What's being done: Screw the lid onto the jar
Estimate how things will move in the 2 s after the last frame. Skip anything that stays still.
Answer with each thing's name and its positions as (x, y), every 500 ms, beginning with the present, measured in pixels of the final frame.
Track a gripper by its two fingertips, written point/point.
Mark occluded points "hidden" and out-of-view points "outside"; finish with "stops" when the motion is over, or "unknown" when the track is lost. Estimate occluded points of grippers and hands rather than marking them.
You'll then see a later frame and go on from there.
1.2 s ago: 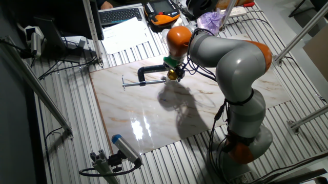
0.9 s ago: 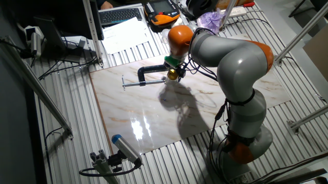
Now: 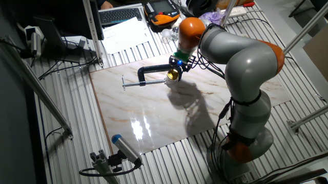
gripper: (172, 67)/(182, 72) (176, 67)/(180, 69) (178, 67)/(178, 67) (180, 66)/(180, 66) (182, 66)/(182, 66)

